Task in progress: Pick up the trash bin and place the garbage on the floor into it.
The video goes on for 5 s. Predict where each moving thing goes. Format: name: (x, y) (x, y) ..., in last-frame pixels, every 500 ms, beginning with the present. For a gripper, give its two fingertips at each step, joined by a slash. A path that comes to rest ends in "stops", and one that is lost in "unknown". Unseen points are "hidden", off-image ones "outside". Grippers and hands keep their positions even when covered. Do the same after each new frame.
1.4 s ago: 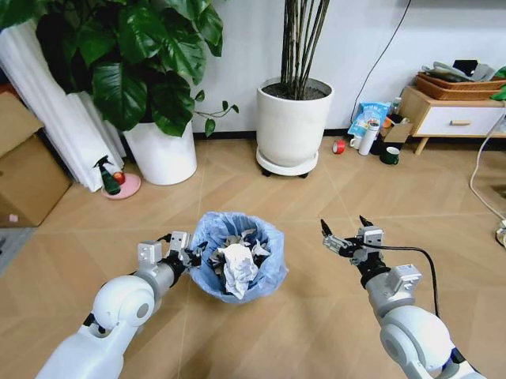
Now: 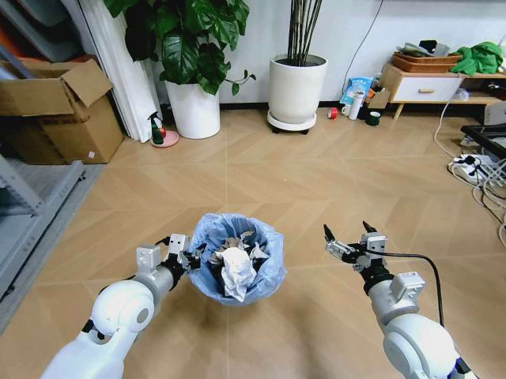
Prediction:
trash bin with blue liner: (238, 259) (239, 261) (239, 261) (239, 261) (191, 264) (185, 270) stops
robot's left gripper: (204, 246)/(204, 246) (205, 247)/(206, 247) (205, 247)/(205, 247) (205, 248)/(205, 248) (159, 260)/(159, 260) (148, 271)/(148, 271) (154, 273)/(156, 273) (144, 271)/(162, 264) (121, 244)/(153, 235) (74, 247)/(118, 245) (96, 247)/(138, 246)
robot's right gripper: (361, 223)/(327, 226) (360, 226)/(327, 229) (359, 233)/(326, 236) (361, 235)/(328, 237) (363, 233)/(330, 235) (367, 232)/(334, 233) (372, 231)/(337, 232) (376, 228)/(341, 228) (384, 225)/(348, 223) (420, 225)/(377, 223) (432, 227)/(386, 225)

